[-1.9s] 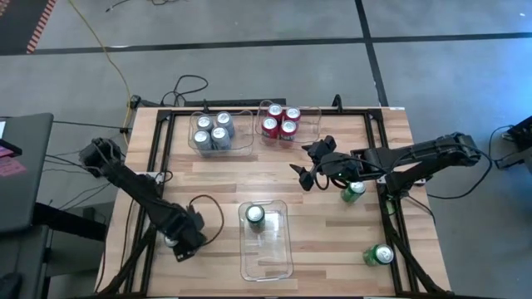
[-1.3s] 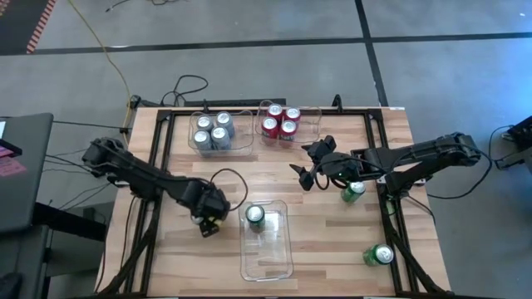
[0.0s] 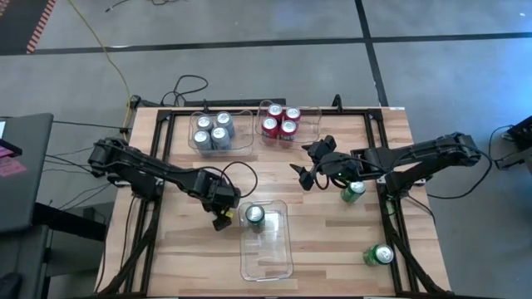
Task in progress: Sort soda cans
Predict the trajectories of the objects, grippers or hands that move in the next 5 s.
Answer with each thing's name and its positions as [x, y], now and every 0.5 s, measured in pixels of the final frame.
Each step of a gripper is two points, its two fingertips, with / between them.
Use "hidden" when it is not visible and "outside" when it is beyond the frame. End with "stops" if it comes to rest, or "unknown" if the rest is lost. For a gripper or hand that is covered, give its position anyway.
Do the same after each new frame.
green soda can: [217, 204] hidden hidden [222, 212] [221, 205] [232, 192] [253, 202] [273, 211] [275, 215] stops
robot's left gripper: [216, 204]/[224, 222] [218, 198]/[226, 217] [222, 200]/[229, 220] [219, 196]/[229, 214] [221, 196]/[229, 211] [227, 181]/[235, 198] [260, 189]/[262, 211] [280, 204]/[281, 224] [277, 205]/[278, 224] [275, 204]/[277, 225] [278, 198]/[279, 220]
robot's right gripper: [290, 165]/[302, 147] [290, 165]/[302, 147] [290, 165]/[302, 148] [290, 165]/[302, 148] [290, 165]/[302, 148] [290, 166]/[302, 148] [298, 162]/[314, 145] [321, 158]/[338, 143] stops

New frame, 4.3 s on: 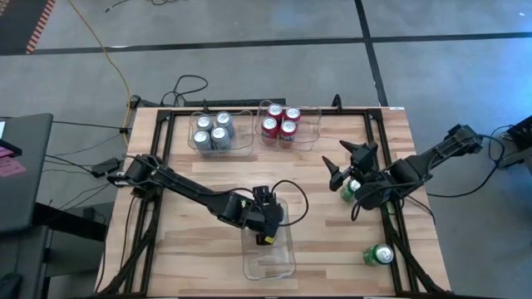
robot's left gripper: [276, 204]/[277, 224] [277, 201]/[279, 223] [280, 193]/[283, 216] [261, 183]/[265, 208] [244, 174]/[248, 198] [229, 164]/[232, 189] [217, 155]/[220, 181] [209, 152]/[212, 177] [210, 149]/[215, 173] stops
robot's right gripper: [322, 157]/[340, 141] [322, 157]/[340, 142] [319, 168]/[334, 151] [339, 176]/[355, 162] [350, 178]/[369, 168] [348, 188]/[366, 180] [343, 191]/[359, 186] [337, 196]/[350, 190] [311, 217]/[323, 205] [288, 233]/[298, 217] [268, 249]/[274, 230]

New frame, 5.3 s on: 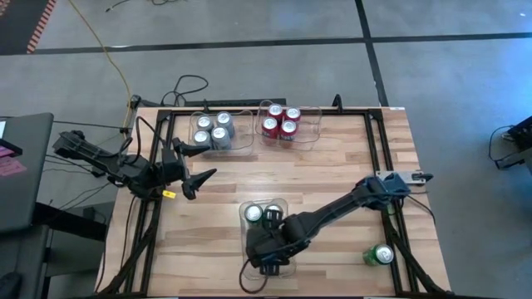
robot's right gripper: [260, 252]/[262, 232] [258, 247]/[259, 228] [255, 249]/[256, 229] [254, 248]/[256, 225] [264, 247]/[266, 223] [291, 248]/[299, 223] [309, 290]/[313, 263] [311, 269]/[318, 242] [334, 235]/[340, 208] [347, 217]/[356, 198] [372, 248]/[383, 233]

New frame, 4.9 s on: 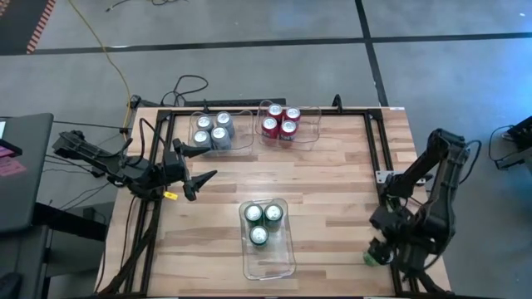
green soda can: [378, 255] [378, 255] [378, 255] [378, 255] [378, 255] [378, 255] [378, 255] [378, 255] [378, 256] [376, 256] [367, 254]
robot's right gripper: [370, 242]/[381, 227] [383, 253]/[396, 240] [379, 257]/[394, 246] [377, 256]/[393, 245] [376, 257]/[392, 247] [376, 262]/[393, 253] [377, 258]/[394, 249] [378, 257]/[396, 248] [374, 261]/[391, 251] [368, 259]/[384, 249] [360, 257]/[376, 247]

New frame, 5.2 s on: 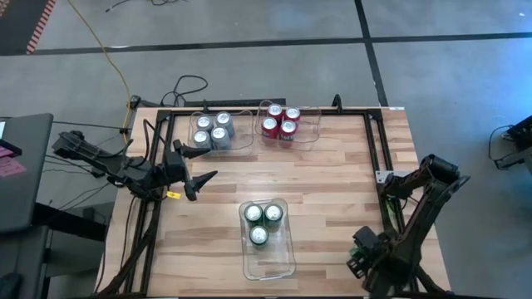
green soda can: [363, 253] [335, 246] [312, 238] [290, 236] [281, 239] [279, 239] stops
robot's left gripper: [211, 150]/[217, 171] [211, 150]/[217, 171] [211, 150]/[217, 171] [211, 150]/[217, 171] [211, 150]/[217, 171] [211, 150]/[217, 171] [211, 150]/[217, 172] [211, 150]/[217, 172] [211, 151]/[218, 172] [211, 145]/[221, 164] [205, 139]/[217, 155]
robot's right gripper: [355, 254]/[370, 243] [330, 243]/[342, 228] [312, 241]/[321, 224] [293, 239]/[300, 221] [285, 246]/[290, 227] [276, 246]/[282, 228] [274, 251]/[281, 229] [274, 239]/[283, 216] [300, 196]/[313, 179] [299, 151]/[311, 137] [293, 131]/[304, 120]

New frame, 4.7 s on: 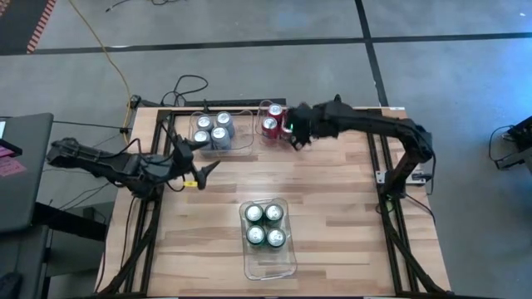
clear plastic bin: [221, 134] [221, 134] [221, 134] [221, 134] [221, 134] [220, 139] [214, 147] [209, 158] [207, 165] stops
silver soda can: [206, 128] [206, 128] [206, 128] [206, 128] [206, 128] [206, 130] [203, 136] [200, 145] [200, 151] stops
silver soda can: [225, 125] [225, 125] [225, 125] [225, 125] [226, 125] [226, 130] [221, 139] [218, 151] [217, 158] stops
silver soda can: [204, 143] [204, 143] [204, 143] [204, 143] [204, 143] [202, 144] [195, 149] [189, 158] [188, 163] stops
silver soda can: [221, 140] hidden hidden hidden hidden [218, 147] [212, 152] [206, 162] [204, 169] stops
robot's left gripper: [210, 142]/[220, 161] [207, 138]/[219, 154] [235, 133]/[244, 149] [247, 139]/[252, 153] [251, 146]/[252, 148] [249, 158]/[249, 160] [232, 172]/[232, 173] [224, 188]/[224, 189] [223, 195]/[222, 201] [219, 195]/[219, 204] [199, 183]/[201, 190]
robot's right gripper: [301, 134]/[315, 123] [284, 134]/[292, 121] [282, 127]/[288, 113] [282, 129]/[289, 118] [276, 141]/[282, 129] [278, 139]/[284, 126] [281, 135]/[287, 122] [278, 140]/[284, 127] [276, 144]/[282, 131] [276, 148]/[281, 135] [278, 150]/[283, 137]

